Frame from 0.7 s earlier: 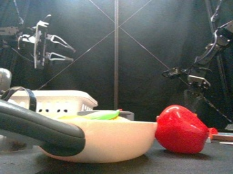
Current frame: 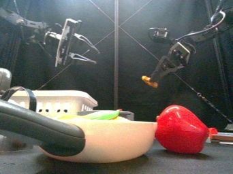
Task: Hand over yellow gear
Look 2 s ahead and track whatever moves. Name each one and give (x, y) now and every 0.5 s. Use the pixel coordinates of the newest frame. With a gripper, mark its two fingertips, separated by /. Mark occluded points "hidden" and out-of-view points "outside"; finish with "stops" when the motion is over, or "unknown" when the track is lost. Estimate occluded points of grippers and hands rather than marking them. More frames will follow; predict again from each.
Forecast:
yellow gear: (150, 82) (139, 88) (133, 85) stops
left gripper: (100, 53)/(96, 63) (123, 68)/(118, 77) (131, 78)/(126, 86) (132, 80)/(127, 86) (133, 81)/(128, 85)
right gripper: (152, 82)/(150, 81) (142, 89)/(140, 88) (135, 86)/(133, 85) stops

